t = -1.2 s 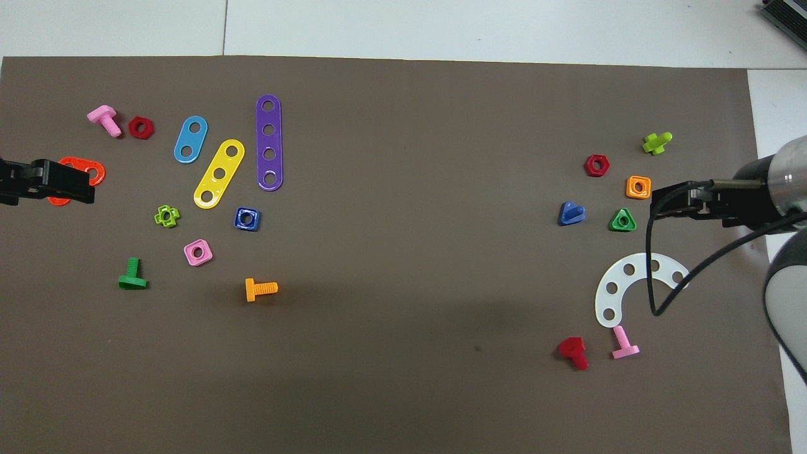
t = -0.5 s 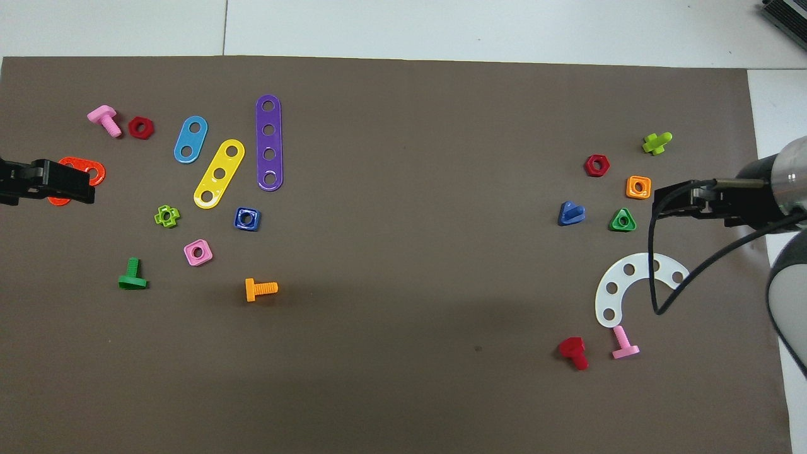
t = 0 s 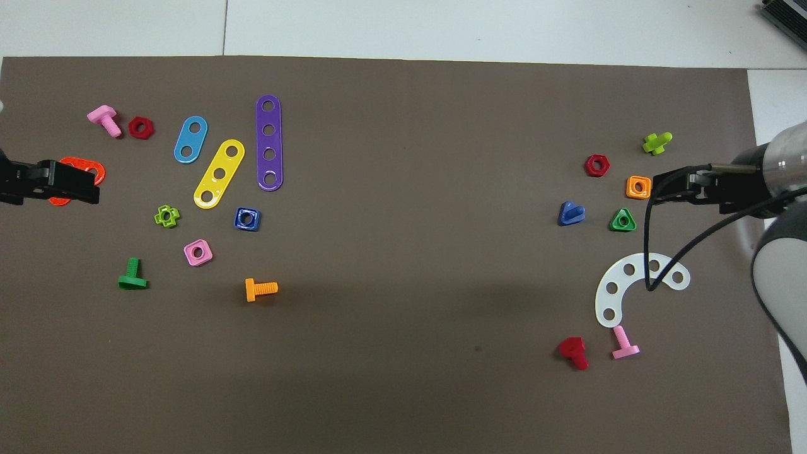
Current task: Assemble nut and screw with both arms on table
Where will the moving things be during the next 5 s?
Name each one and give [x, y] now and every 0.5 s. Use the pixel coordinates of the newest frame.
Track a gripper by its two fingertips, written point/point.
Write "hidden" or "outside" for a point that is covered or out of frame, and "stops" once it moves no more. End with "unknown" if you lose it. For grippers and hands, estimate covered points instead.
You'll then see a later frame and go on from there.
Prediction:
blue square nut: [247, 219] [247, 219] [247, 219] [247, 219] [247, 219] [247, 219] [246, 218] [238, 203] [255, 186] [304, 190] [363, 201]
blue triangle-head screw: [571, 213] [571, 213] [571, 213] [571, 213] [571, 213] [560, 210] [533, 207] [436, 224] hidden [402, 231] [402, 231]
robot's left gripper: [91, 194]/[18, 195] [102, 199]/[33, 200] [165, 187]/[105, 185] [227, 192]/[177, 188] [260, 204]/[219, 200] [263, 218]/[229, 213] [257, 218]/[237, 216] [249, 201]/[228, 199] [266, 185]/[244, 183] [310, 185]/[287, 185] [372, 198]/[349, 199]
robot's right gripper: [721, 206]/[656, 197] [686, 178]/[628, 171] [644, 171]/[594, 167] [613, 193]/[570, 190] [591, 209]/[559, 207] [577, 211]/[568, 210] [538, 206]/[528, 205] [443, 227]/[434, 225] [411, 232]/[402, 230] [453, 223]/[421, 216] [544, 200]/[490, 190]

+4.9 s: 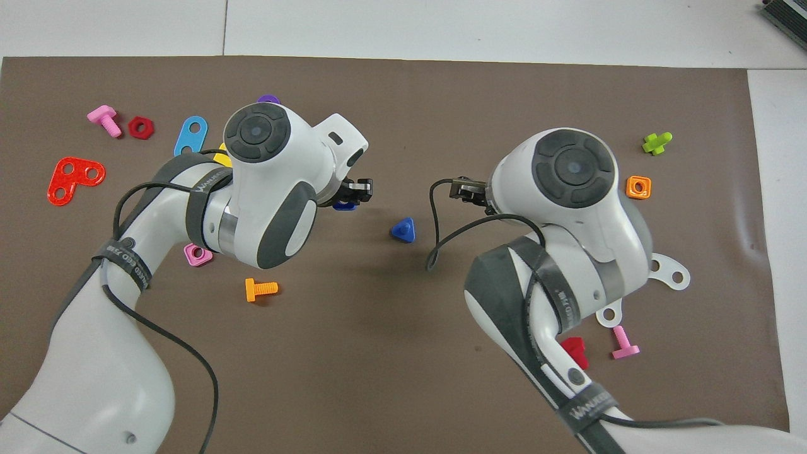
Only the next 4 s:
blue square nut: [344, 199] [389, 208] [407, 220] [403, 230] stops
robot's left gripper: [355, 197]/[332, 197] [411, 207]/[389, 207] [419, 222]/[397, 222] [411, 230]/[389, 229] [410, 228]/[389, 227] [404, 205]/[357, 206] [264, 162]/[210, 170] [121, 197]/[55, 204] [103, 194]/[30, 200]
robot's right gripper: [519, 208]/[468, 196] [621, 193]/[563, 182] [707, 194]/[643, 185] [735, 203]/[665, 197] [735, 207]/[666, 200] [734, 207]/[665, 200] stops

